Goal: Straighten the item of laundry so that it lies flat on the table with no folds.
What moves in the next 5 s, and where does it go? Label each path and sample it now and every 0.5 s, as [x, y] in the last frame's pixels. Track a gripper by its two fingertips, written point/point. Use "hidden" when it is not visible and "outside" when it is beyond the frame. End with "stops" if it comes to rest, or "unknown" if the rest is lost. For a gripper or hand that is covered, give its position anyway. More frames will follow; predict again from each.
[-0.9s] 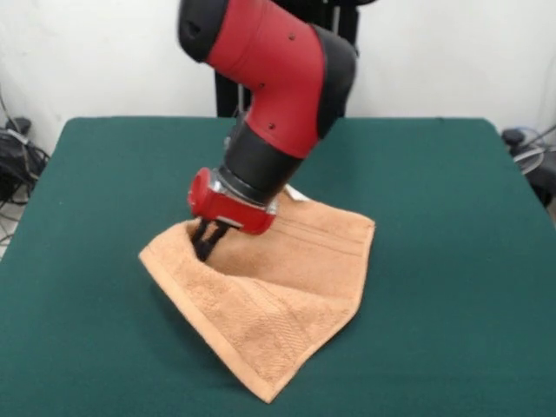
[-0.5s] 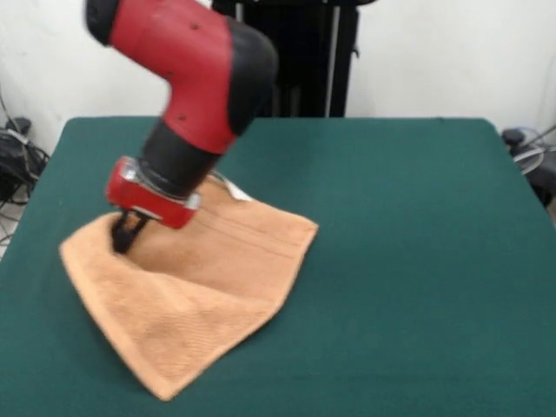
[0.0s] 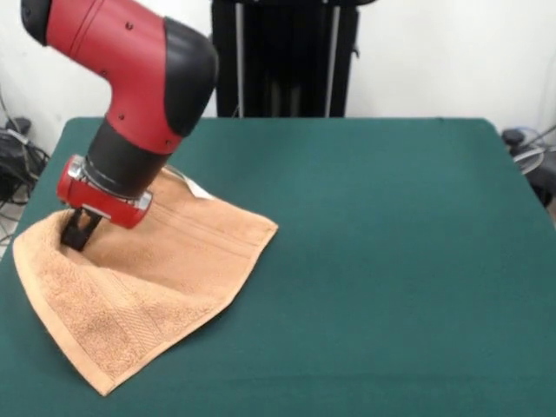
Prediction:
orange towel: [135, 271] [130, 268] [130, 268] [132, 269] [136, 271] [160, 276] [209, 289] [259, 293] [312, 292] [338, 288] [339, 288]
gripper: [72, 250]/[72, 250] [69, 260]/[69, 260] [71, 261]/[71, 261] [73, 263]/[73, 263] [76, 264]/[76, 264] [95, 271]/[95, 271] [148, 293]/[148, 293] [190, 298]/[190, 298] [258, 296]/[258, 296] [273, 271]/[273, 271] [282, 243]/[282, 243]

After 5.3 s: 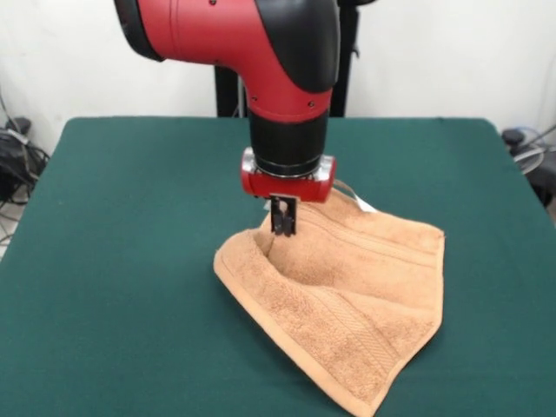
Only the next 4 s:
gripper: [287, 236]/[287, 236] [275, 230]/[275, 230] [266, 239]/[266, 239] [255, 241]/[255, 241] [239, 236]/[239, 236] [219, 205]/[200, 201] [216, 198]/[178, 190] [212, 215]/[174, 206] [179, 288]/[146, 279]

